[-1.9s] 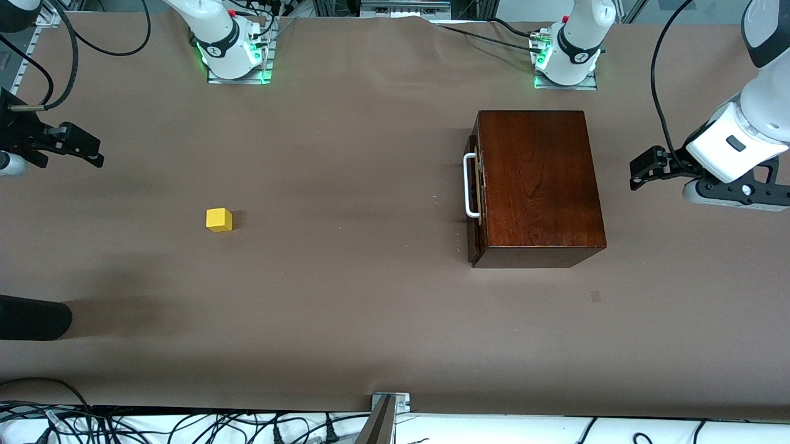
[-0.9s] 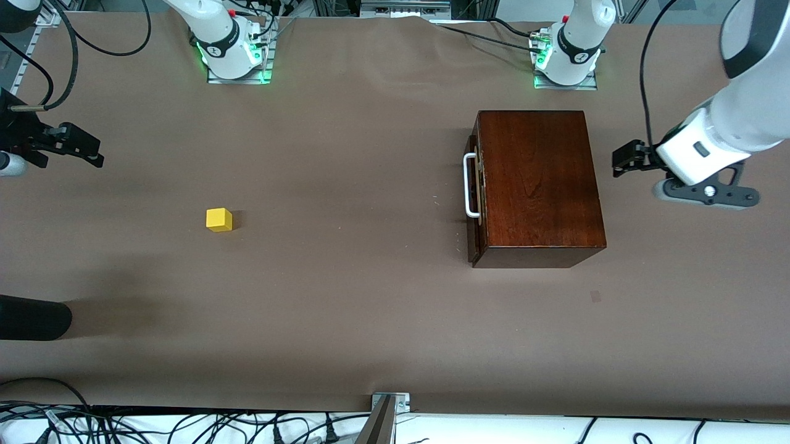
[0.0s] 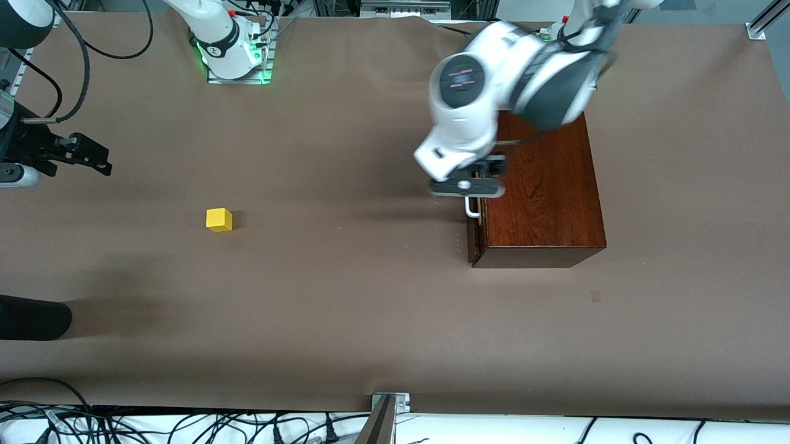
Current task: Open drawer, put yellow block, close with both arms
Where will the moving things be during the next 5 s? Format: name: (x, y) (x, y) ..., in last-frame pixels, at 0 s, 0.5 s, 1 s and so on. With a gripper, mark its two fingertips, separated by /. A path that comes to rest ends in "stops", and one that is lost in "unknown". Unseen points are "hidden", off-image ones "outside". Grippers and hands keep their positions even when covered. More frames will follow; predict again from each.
wooden drawer with white handle: (523, 186) (523, 186) (523, 186) (517, 186) (496, 186) (482, 186) (476, 186) stops
robot's left gripper: (447, 173)/(488, 174) (441, 184)/(477, 184) (436, 184)/(471, 183) (427, 187)/(461, 186) (406, 189)/(440, 188) (395, 188)/(429, 186) (385, 185)/(418, 184) (398, 175)/(435, 173) (500, 185)/(547, 185) (608, 195)/(658, 195) (655, 183)/(703, 185)
robot's right gripper: (57, 172)/(108, 171) (80, 173)/(130, 170) (88, 175)/(138, 170) (89, 177)/(139, 172) (89, 177)/(139, 172) (90, 182)/(140, 178) (127, 204)/(171, 200) (170, 215)/(206, 212) (190, 218)/(223, 216) (199, 220)/(231, 217) (207, 225)/(225, 223)

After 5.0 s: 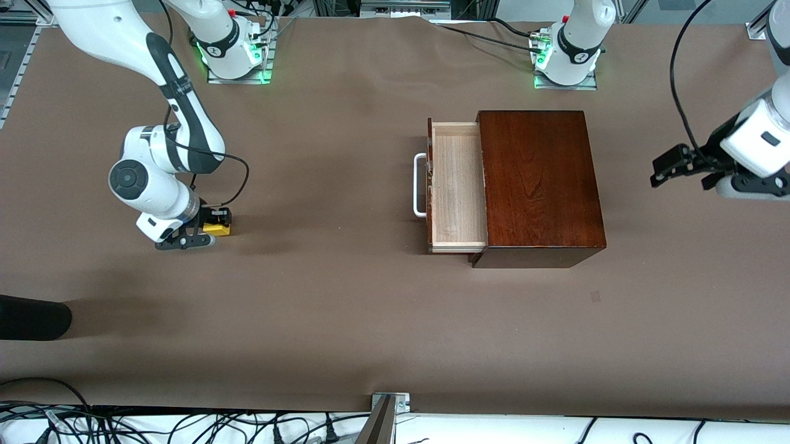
yellow block: (216, 224) hidden (381, 165) (449, 128) (451, 145) (448, 159) (446, 174) stops
robot's left gripper: (656, 180)/(705, 182) (653, 177)/(705, 180) (649, 177)/(700, 181) (649, 177)/(700, 182) (648, 178)/(699, 182) (648, 178)/(699, 182) (648, 178)/(699, 182) (641, 177)/(692, 182) (594, 151)/(641, 166) (519, 111)/(553, 141) (427, 99)/(445, 135)
robot's right gripper: (206, 226)/(225, 224) (241, 221)/(263, 213) (371, 171)/(386, 155) (446, 134)/(453, 117) (452, 152)/(454, 136) (449, 169)/(450, 152) (447, 181)/(446, 165) (445, 192)/(446, 165) (403, 203)/(416, 168) (224, 218)/(266, 183) (117, 200)/(162, 176)

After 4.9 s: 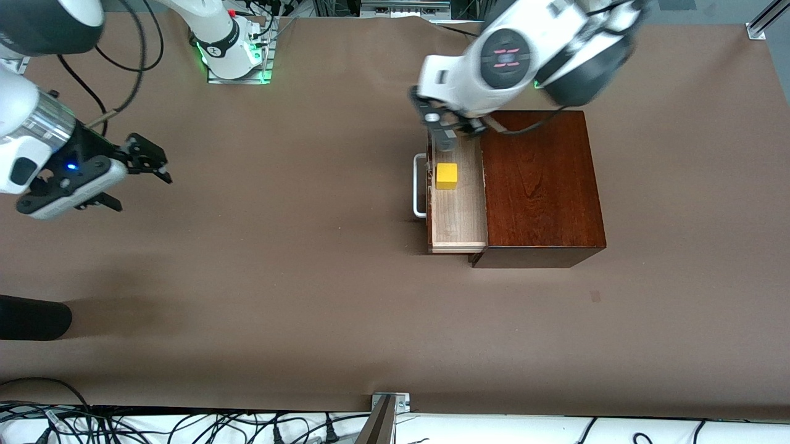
wooden drawer with white handle: (472, 186) (472, 186) (477, 186) (499, 186) (519, 186) stops
robot's left gripper: (444, 92)/(466, 127) (384, 139)/(389, 172) (404, 168)/(402, 201) (431, 169)/(430, 203) (457, 169)/(459, 203) (458, 169)/(460, 203) (459, 167)/(463, 201) (449, 159)/(469, 193) (576, 190)/(624, 218) (656, 167)/(706, 165) (653, 166)/(700, 161)
robot's right gripper: (123, 207)/(169, 182) (111, 174)/(160, 158) (109, 169)/(158, 156) (93, 171)/(145, 160) stops

